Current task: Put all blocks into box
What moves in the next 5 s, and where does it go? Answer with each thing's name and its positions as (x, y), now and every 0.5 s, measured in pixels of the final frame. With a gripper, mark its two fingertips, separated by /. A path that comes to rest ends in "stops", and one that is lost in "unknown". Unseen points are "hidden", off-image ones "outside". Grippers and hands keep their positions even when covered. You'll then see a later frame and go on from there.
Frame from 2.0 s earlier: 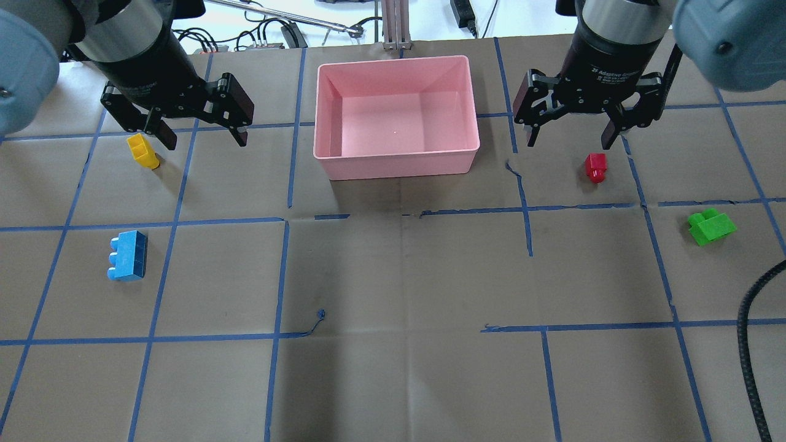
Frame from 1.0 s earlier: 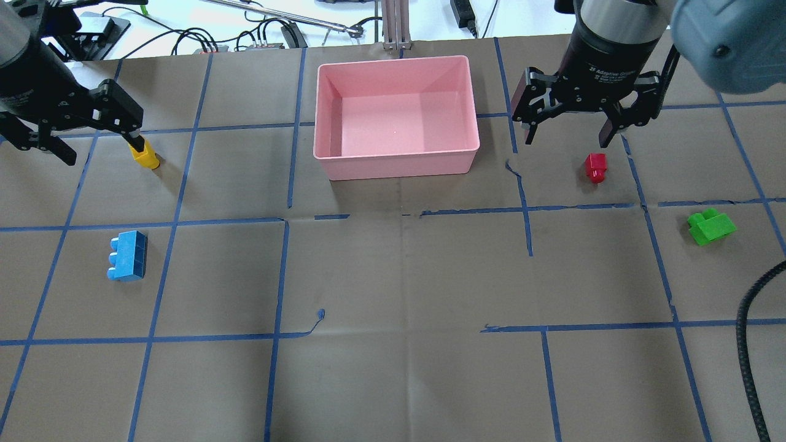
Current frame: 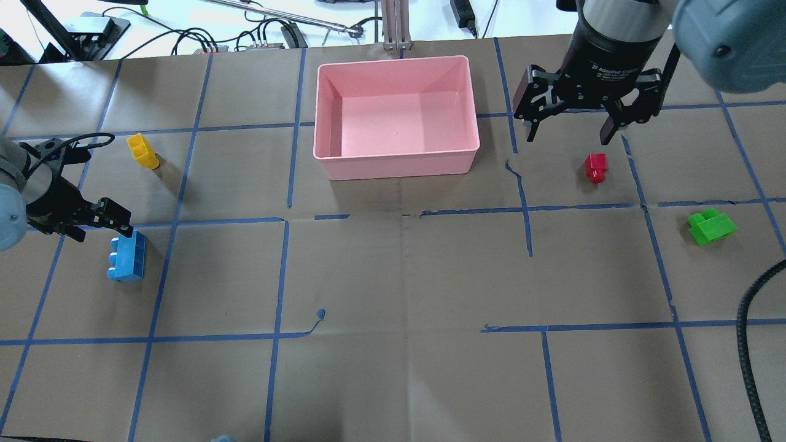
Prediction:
blue block: (128, 255) (128, 255) (128, 255) (126, 255) (132, 245) (175, 205) (263, 137) (331, 111) (355, 127) (357, 136) (357, 136)
green block: (710, 226) (710, 226) (710, 226) (710, 226) (710, 226) (710, 226) (710, 226) (710, 226) (712, 224) (715, 221) (676, 122)
robot's left gripper: (89, 235)/(133, 231) (108, 248)/(148, 244) (110, 256)/(150, 253) (112, 262)/(146, 259) (121, 254)/(147, 252) (157, 211)/(182, 211) (247, 131)/(272, 140) (327, 104)/(350, 116) (330, 102)/(363, 117) (281, 95)/(320, 111) (177, 120)/(219, 127)
robot's right gripper: (531, 137)/(599, 140) (556, 131)/(623, 134) (621, 124)/(685, 121) (707, 127)/(766, 124) (739, 152)/outside (698, 194)/(737, 184) (682, 215)/(718, 203) (689, 225)/(725, 211) (692, 228)/(718, 218) (704, 187)/(733, 178) (668, 106)/(702, 100)

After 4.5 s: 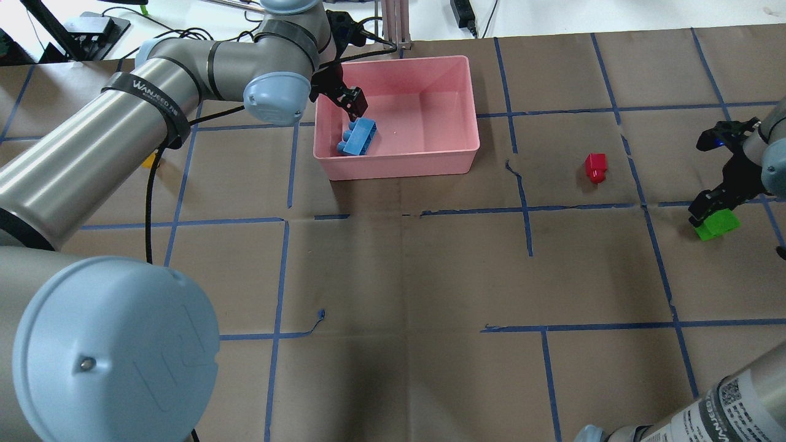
green block: (715, 221) (676, 122) (567, 86) (465, 98) (433, 116) (427, 128) stops
yellow block: (144, 151) (144, 151) (144, 151) (144, 151) (144, 151) (144, 150) (202, 120) (287, 102) (324, 110) (334, 119) (334, 119)
robot's left gripper: (281, 95)/(320, 111) (177, 120)/(219, 127) (129, 136)/(171, 136) (118, 148)/(160, 146) (122, 156)/(156, 154) (141, 152)/(155, 151) (188, 118)/(203, 119) (293, 99)/(307, 104) (331, 105)/(347, 111) (317, 99)/(356, 115) (276, 119)/(326, 128)
robot's right gripper: (704, 187)/(733, 178) (668, 106)/(702, 100) (544, 78)/(580, 77) (427, 97)/(459, 100) (406, 105)/(437, 109) (409, 82)/(451, 86) (468, 69)/(514, 69) (574, 104)/(618, 100) (590, 148)/(632, 147) (579, 172)/(619, 173) (582, 175)/(614, 175)

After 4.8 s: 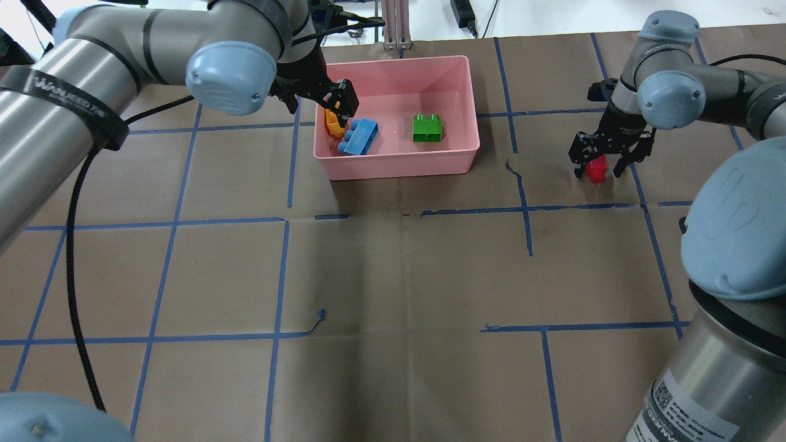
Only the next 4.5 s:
red block: (596, 167) (600, 164) (583, 137) (523, 64) (440, 83) (424, 100) (408, 107) (388, 108) stops
robot's left gripper: (295, 112)/(340, 124) (242, 127)/(299, 131) (211, 129)/(272, 127) (197, 132)/(259, 128) (193, 130)/(254, 126) (188, 130)/(249, 125) (187, 130)/(249, 125) (187, 129)/(248, 124) (184, 131)/(246, 126) (181, 132)/(244, 127)
robot's right gripper: (579, 175)/(615, 175) (592, 170)/(608, 170) (588, 120)/(605, 120) (509, 77)/(527, 77) (427, 98)/(444, 100) (414, 106)/(442, 108) (411, 92)/(454, 96) (435, 74)/(481, 78) (491, 85)/(545, 85) (519, 124)/(582, 123)

